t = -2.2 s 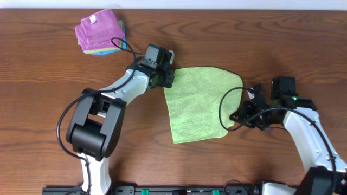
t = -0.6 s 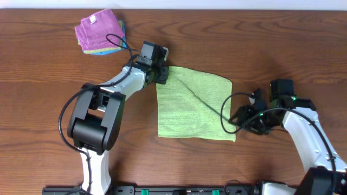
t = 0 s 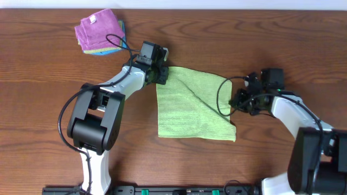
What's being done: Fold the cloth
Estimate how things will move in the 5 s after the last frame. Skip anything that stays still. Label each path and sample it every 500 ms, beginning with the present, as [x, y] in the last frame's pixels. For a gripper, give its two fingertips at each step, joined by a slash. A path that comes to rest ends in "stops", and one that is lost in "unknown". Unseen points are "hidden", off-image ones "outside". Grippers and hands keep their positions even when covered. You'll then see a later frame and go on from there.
green cloth: [194, 105] [194, 105] [194, 105] [193, 105] [192, 106] [195, 106] [198, 104] [198, 101] [197, 97] stops
robot's left gripper: [163, 74]/[164, 74] [164, 75]/[164, 75] [164, 75]/[165, 75] [164, 75]/[165, 76] [164, 76]/[165, 76] [164, 76]/[165, 76] [164, 76]/[165, 76] [165, 74]/[165, 74] [169, 64]/[169, 65] [168, 65]/[169, 65] [169, 58]/[169, 58]
robot's right gripper: [228, 101]/[228, 101] [224, 81]/[224, 81] [224, 84]/[224, 84] [218, 93]/[218, 93] [212, 106]/[212, 106] [217, 94]/[217, 94] [228, 84]/[228, 84] [226, 79]/[226, 79] [223, 75]/[223, 75] [225, 72]/[225, 72] [220, 67]/[227, 68]

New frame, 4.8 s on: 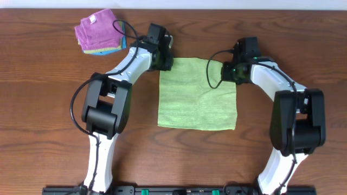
robot's left gripper: [168, 64]/[168, 64] [166, 51]/[167, 51] [152, 59]/[152, 59] [140, 107]/[140, 107] [137, 109]/[159, 113] [142, 105]/[163, 108] [139, 123]/[159, 124] [146, 122]/[165, 121] [151, 124]/[164, 122] [150, 122]/[164, 120] [157, 119]/[169, 118]
robot's right gripper: [221, 74]/[227, 75] [222, 61]/[230, 63] [244, 67]/[257, 68] [247, 120]/[265, 121] [229, 128]/[253, 135] [223, 127]/[246, 135] [228, 134]/[249, 141] [225, 134]/[242, 140] [231, 128]/[246, 136] [227, 127]/[241, 134] [225, 129]/[238, 136]

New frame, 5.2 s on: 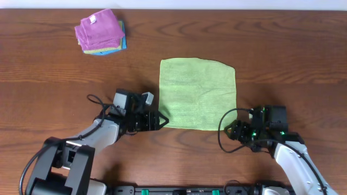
robot's left gripper: [157, 122]/[168, 121] [154, 122]/[165, 121] [158, 120]/[168, 120] [159, 121]/[167, 121] [159, 122]/[167, 121] [159, 122]/[166, 121] [160, 121]/[163, 121] [163, 109]/[163, 109] [166, 102]/[166, 102] [165, 110]/[165, 110] [165, 119]/[173, 119]
robot's right gripper: [225, 129]/[238, 136] [224, 130]/[237, 137] [227, 128]/[239, 135] [228, 118]/[238, 124] [224, 117]/[230, 123] [223, 121]/[229, 127] [227, 127]/[228, 128] [228, 127]/[228, 127] [239, 114]/[239, 114] [240, 106]/[240, 106] [241, 110]/[241, 110]

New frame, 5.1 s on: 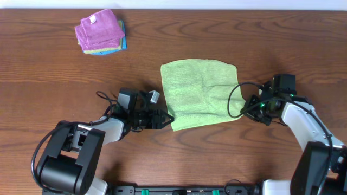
green cloth: [201, 93] [201, 93] [201, 94] [201, 94] [201, 95] [201, 95] [199, 92] [197, 86] [196, 80] [195, 77] [194, 75]
robot's left gripper: [165, 119]/[173, 119] [168, 117]/[176, 118] [171, 120]/[177, 121] [176, 125]/[182, 127] [178, 125]/[185, 128] [179, 130]/[179, 130] [177, 119]/[177, 119] [168, 104]/[168, 104] [163, 95]/[164, 95] [160, 84]/[160, 84] [163, 75]/[163, 75]
robot's right gripper: [241, 111]/[241, 111] [241, 112]/[241, 112] [242, 111]/[242, 111] [242, 110]/[242, 110] [242, 111]/[242, 111] [242, 109]/[242, 109] [238, 113]/[238, 113] [232, 106]/[232, 106] [230, 90]/[230, 90] [230, 85]/[230, 85] [226, 82]/[226, 82]

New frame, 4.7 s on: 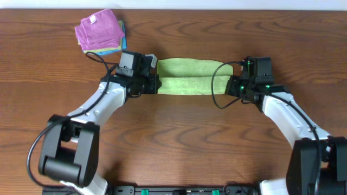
robot's left gripper: [160, 83]/[161, 83] [162, 72]/[162, 72] [158, 67]/[158, 67] [163, 60]/[163, 60] [161, 67]/[161, 67] [153, 67]/[166, 68] [153, 65]/[165, 66] [159, 52]/[169, 53] [170, 62]/[170, 62] [168, 64]/[168, 64] [164, 57]/[165, 57]
robot's right gripper: [228, 85]/[228, 85] [225, 73]/[225, 73] [224, 68]/[224, 68] [227, 73]/[227, 73] [224, 79]/[224, 79] [220, 76]/[229, 79] [216, 68]/[231, 73] [218, 63]/[234, 68] [228, 67]/[228, 67] [233, 70]/[233, 70] [233, 70]/[233, 70]

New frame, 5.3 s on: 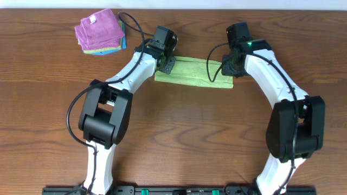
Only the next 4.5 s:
robot's right gripper: [233, 70]/[233, 70] [233, 71]/[233, 71] [247, 71]/[259, 75] [230, 70]/[243, 76] [225, 84]/[237, 90] [224, 77]/[234, 82] [221, 75]/[228, 80] [222, 78]/[222, 79] [221, 77]/[221, 77] [216, 66]/[216, 66]

